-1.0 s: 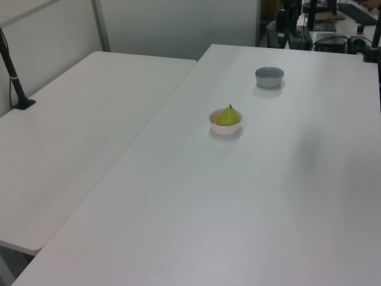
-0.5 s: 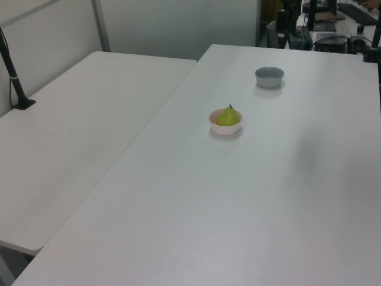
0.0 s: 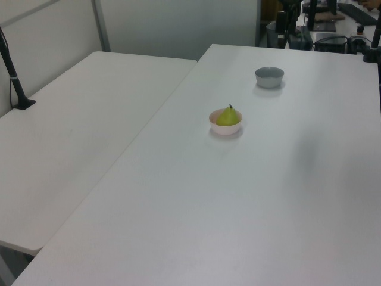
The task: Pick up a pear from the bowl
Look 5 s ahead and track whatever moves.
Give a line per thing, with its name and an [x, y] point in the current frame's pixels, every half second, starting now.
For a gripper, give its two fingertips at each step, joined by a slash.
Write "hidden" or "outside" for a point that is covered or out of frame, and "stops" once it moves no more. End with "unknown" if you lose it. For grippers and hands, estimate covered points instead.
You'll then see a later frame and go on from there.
green pear: [228, 118] [228, 118] [228, 118] [228, 118] [228, 118] [228, 118] [228, 118] [227, 118] [226, 117] [226, 106] [235, 88]
gripper: [291, 34]/[282, 45] [287, 36]/[279, 48] [270, 49]/[263, 60] [252, 66]/[246, 79] [235, 94]/[230, 107] [232, 107]/[227, 119] [230, 112]/[226, 122] [229, 114]/[225, 124] [228, 113]/[225, 123] [227, 100]/[224, 109] [238, 82]/[234, 90]

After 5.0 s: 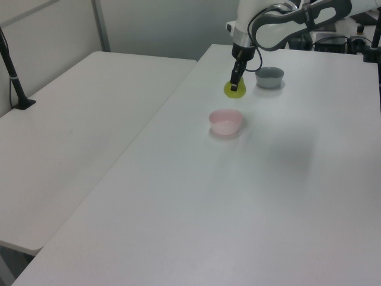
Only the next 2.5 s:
green pear: [235, 88] [239, 91] [236, 95] stops
gripper: [237, 82]/[233, 90] [240, 86]/[236, 94] [239, 87]/[234, 97] [240, 74]/[234, 87] [252, 56]/[244, 69] [274, 46]/[266, 60]

